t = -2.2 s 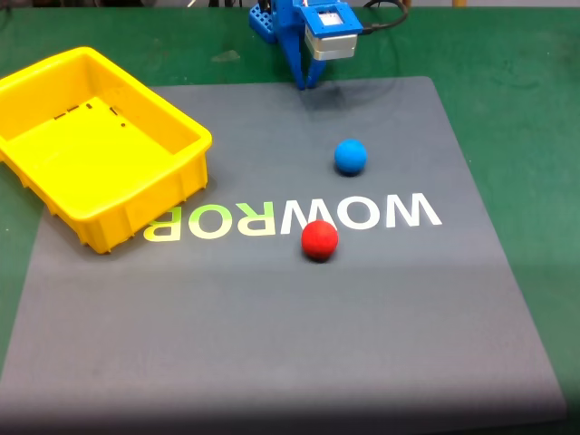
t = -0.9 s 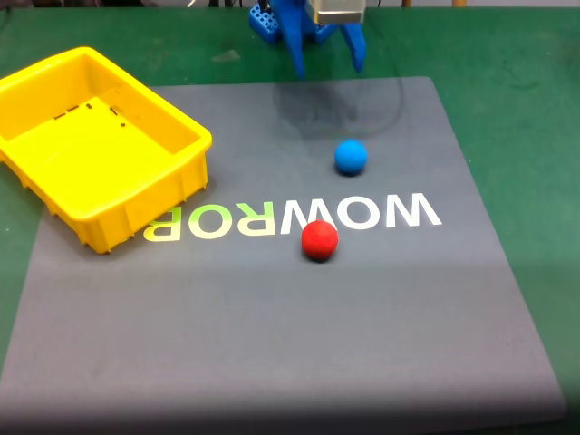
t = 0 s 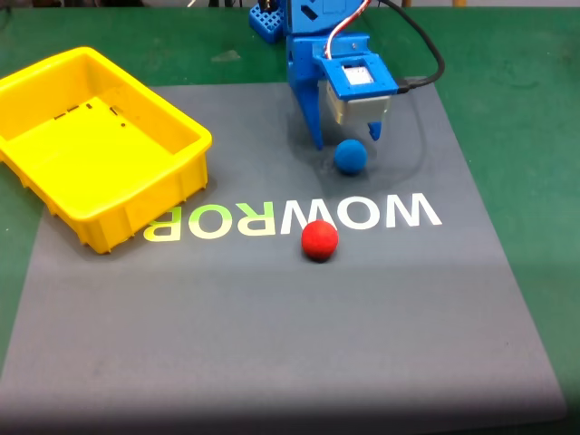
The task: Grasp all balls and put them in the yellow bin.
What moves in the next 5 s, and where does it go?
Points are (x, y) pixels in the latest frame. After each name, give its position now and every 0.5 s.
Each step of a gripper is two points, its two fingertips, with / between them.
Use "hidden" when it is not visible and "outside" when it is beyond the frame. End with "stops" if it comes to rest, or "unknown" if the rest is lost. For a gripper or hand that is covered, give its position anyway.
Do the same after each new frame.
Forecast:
blue ball: (351, 156) (351, 156) (351, 156) (355, 151) (317, 131) (171, 86) (63, 62) (102, 155) (110, 175) stops
blue robot gripper: (320, 149)/(375, 140) (323, 163)/(375, 155) (331, 171)/(373, 165) (338, 168)/(372, 164) (300, 148)/(333, 149) (152, 98)/(190, 111) (44, 73)/(76, 89) (53, 83)/(119, 107) (101, 79)/(181, 102) (169, 90)/(253, 104) (259, 164)/(333, 160)

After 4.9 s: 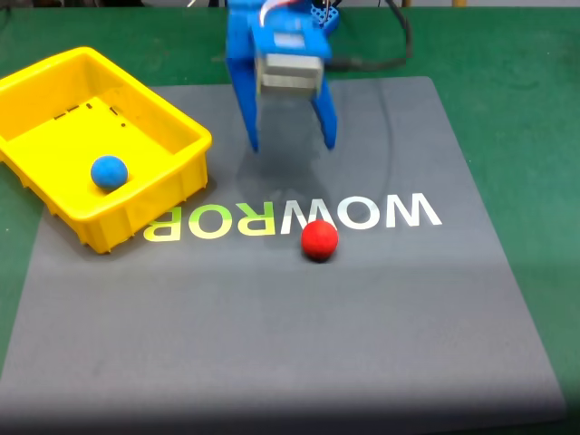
red ball: (319, 239) (319, 239) (319, 239) (319, 239) (317, 239) (306, 237) (244, 146) (120, 50) (82, 49) (105, 101) (129, 153)
blue robot gripper: (256, 151)/(331, 149) (272, 214)/(343, 208) (279, 241)/(347, 234) (288, 255)/(353, 245) (299, 263)/(347, 255) (292, 261)/(320, 259) (223, 167)/(260, 174) (96, 66)/(131, 80) (51, 42)/(88, 57) (51, 41)/(112, 63) (52, 41)/(136, 68)

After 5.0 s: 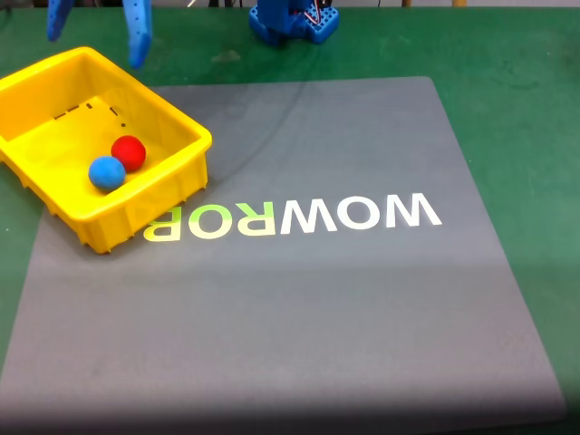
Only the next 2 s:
blue robot gripper: (52, 41)/(136, 68) (149, 62)/(202, 77) (246, 82)/(267, 85) (284, 91)/(293, 89) (282, 91)/(291, 89)

